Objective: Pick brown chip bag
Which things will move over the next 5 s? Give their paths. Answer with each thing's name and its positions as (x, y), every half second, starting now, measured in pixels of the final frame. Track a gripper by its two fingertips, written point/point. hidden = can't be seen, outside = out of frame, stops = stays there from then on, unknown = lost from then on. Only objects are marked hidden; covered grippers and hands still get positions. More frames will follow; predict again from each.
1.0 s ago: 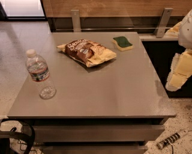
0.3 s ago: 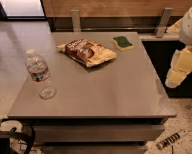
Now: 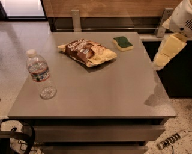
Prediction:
brown chip bag: (88, 52) (88, 52) (88, 52) (88, 52) (88, 52) (88, 52) (88, 52) (87, 52) (85, 52) (84, 51) (84, 51)
robot gripper: (155, 69)/(163, 26) (133, 52)/(150, 20) (107, 41)/(129, 15) (92, 39)/(118, 15) (90, 40)/(115, 17) (84, 47)/(111, 25) (83, 52)/(109, 30) (79, 58)/(105, 40) (75, 63)/(99, 47) (77, 62)/(95, 50) (79, 61)/(93, 52)

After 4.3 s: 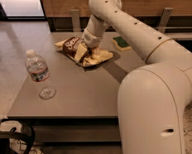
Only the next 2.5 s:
brown chip bag: (84, 51) (84, 51) (84, 50) (83, 48) (84, 43) (84, 37)
robot gripper: (77, 63)/(96, 49) (79, 62)/(94, 51) (81, 61)/(91, 53) (82, 59)/(90, 52) (83, 54)/(90, 48) (83, 50)/(90, 44)

